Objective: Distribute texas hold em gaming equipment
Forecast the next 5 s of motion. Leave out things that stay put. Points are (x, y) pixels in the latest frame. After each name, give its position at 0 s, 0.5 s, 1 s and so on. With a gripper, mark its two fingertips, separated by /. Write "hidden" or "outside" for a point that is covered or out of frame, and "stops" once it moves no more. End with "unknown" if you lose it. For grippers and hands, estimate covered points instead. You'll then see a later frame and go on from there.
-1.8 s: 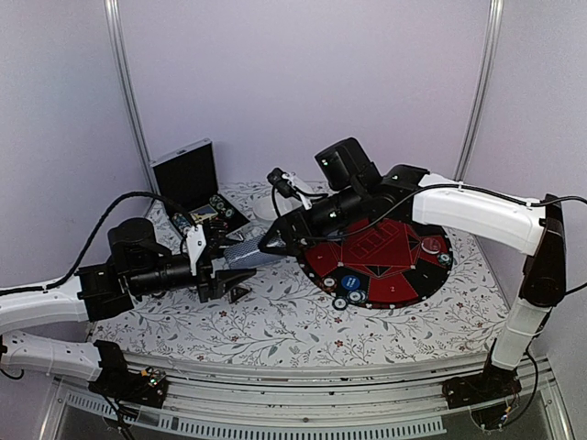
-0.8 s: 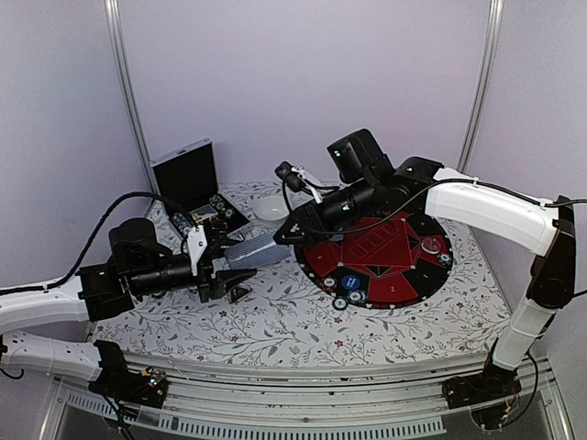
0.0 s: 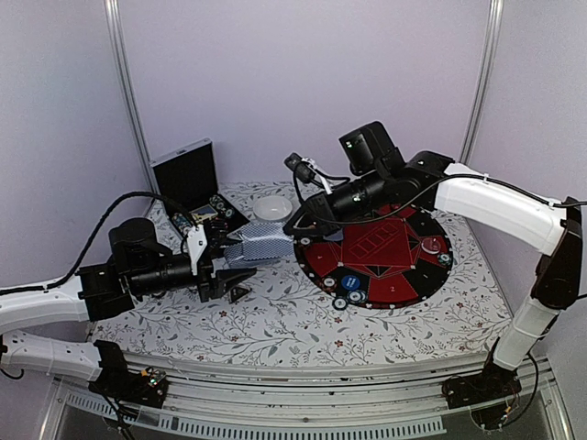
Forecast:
blue-backed playing card: (267, 241) (276, 227) (343, 234) (388, 268) (388, 283) stops
blue-backed playing card: (252, 251) (252, 251) (252, 250) (252, 250) (252, 250) (253, 251) (253, 252) (254, 251) (254, 249) (269, 239) (292, 219)
robot's right gripper: (286, 231)/(287, 231) (295, 220)/(295, 220) (315, 197)/(316, 197) (402, 272)/(403, 272) (399, 275)/(400, 276) (403, 253)/(430, 268) (282, 235)/(302, 226) (254, 255)/(272, 241) (266, 247)/(287, 234) (274, 246)/(280, 242) (287, 238)/(288, 238)

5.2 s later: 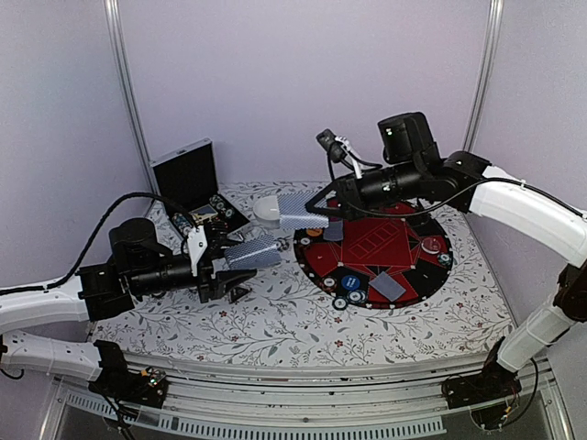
blue-backed playing card: (304, 210) (321, 201) (331, 203) (332, 216) (334, 226) (334, 229) (334, 229) (334, 229) (334, 229) hidden hidden
blue-backed playing card: (252, 251) (249, 246) (247, 244) (246, 244) (245, 243) (244, 242) (245, 244) (250, 247) (260, 250) stops
robot's right gripper: (308, 207)/(309, 206) (339, 180)/(339, 181) (330, 193)/(330, 194) (334, 219)/(334, 220) (335, 226)/(335, 228) (337, 217)/(338, 232) (328, 185)/(340, 216) (304, 162)/(338, 140) (274, 241)/(291, 210) (258, 254)/(278, 229) (270, 249)/(288, 231)

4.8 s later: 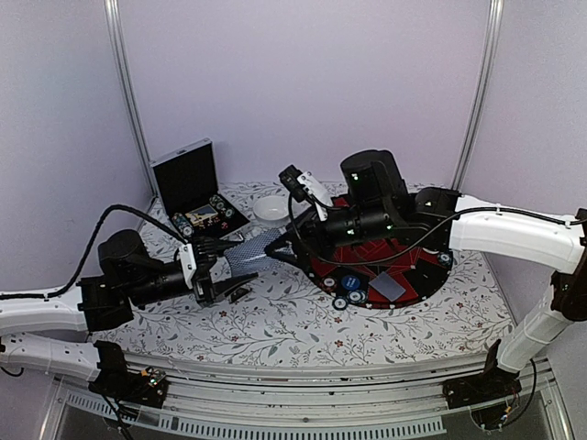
deck of blue-backed cards: (254, 254) (254, 254) (255, 254) (255, 254) (255, 254) (255, 254) (255, 254) (255, 254) (255, 254) (257, 258) (258, 265)
blue-backed playing card: (254, 248) (262, 245) (279, 238) (373, 213) (392, 271) (390, 277) (389, 280) (389, 285) stops
robot's left gripper: (249, 246)/(257, 275) (248, 244)/(257, 273) (248, 245)/(257, 273) (248, 244)/(258, 273) (249, 245)/(258, 273) (249, 245)/(258, 273) (249, 245)/(258, 273) (249, 245)/(258, 273) (249, 245)/(258, 273) (250, 249)/(259, 278) (255, 257)/(262, 287)
robot's right gripper: (267, 249)/(288, 229) (274, 242)/(281, 235) (287, 236)/(287, 235) (378, 205)/(379, 205) (397, 279)/(397, 279) (392, 275)/(393, 275) (393, 281)/(394, 282) (391, 280)/(398, 290) (391, 273)/(412, 296) (393, 221)/(413, 236) (277, 249)/(293, 231)

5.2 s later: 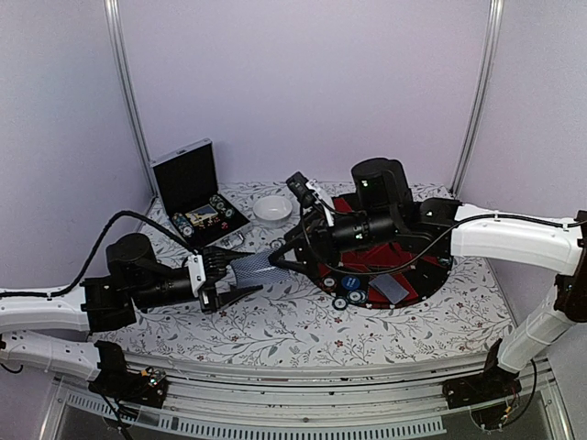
black-suit playing card: (258, 265) (260, 266) (271, 262) (286, 252) (346, 202) (356, 219) (356, 237) (357, 249) stops
robot's right gripper: (269, 261)/(285, 240) (267, 263)/(282, 245) (277, 257)/(283, 248) (293, 244)/(293, 243) (355, 191)/(356, 191) (358, 218)/(359, 218) (356, 228)/(357, 227) (358, 253)/(358, 252) (358, 257)/(358, 256) stops

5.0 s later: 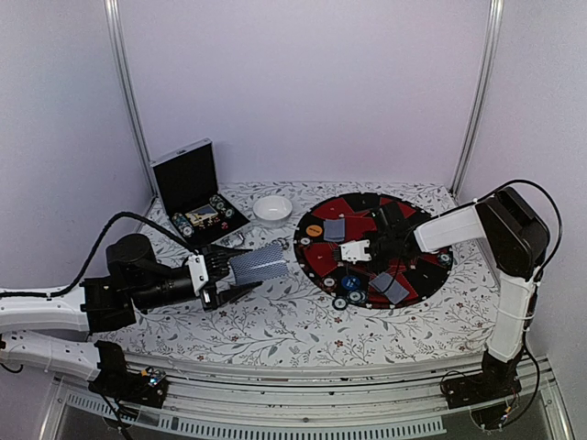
red-suit playing card: (258, 263) (258, 263) (257, 262) (256, 258) (256, 258) (261, 256) (278, 245) (334, 198) (371, 212) (369, 231) (370, 240)
robot's right gripper: (356, 260)/(356, 252) (360, 268)/(358, 250) (345, 180)/(366, 145) (270, 253)/(283, 219) (259, 254)/(281, 226) (271, 253)/(291, 229) (281, 243)/(281, 242) (354, 180)/(355, 179) (372, 212)/(372, 212) (369, 233)/(369, 232) (371, 243)/(371, 242)

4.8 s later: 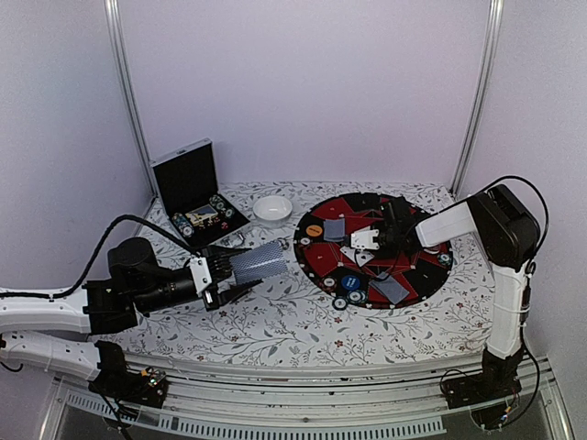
blue-backed playing card: (257, 259) (257, 259) (257, 259) (257, 259) (257, 259) (257, 259) (260, 256) (273, 253) (324, 206) hidden hidden
robot's right gripper: (370, 241)/(370, 240) (373, 247)/(373, 246) (377, 253)/(376, 244) (379, 244)/(379, 219) (318, 186)/(334, 154) (259, 257)/(270, 228) (265, 255)/(281, 227) (276, 248)/(278, 243) (319, 211)/(319, 211) (384, 188)/(385, 188) (378, 197)/(378, 196)

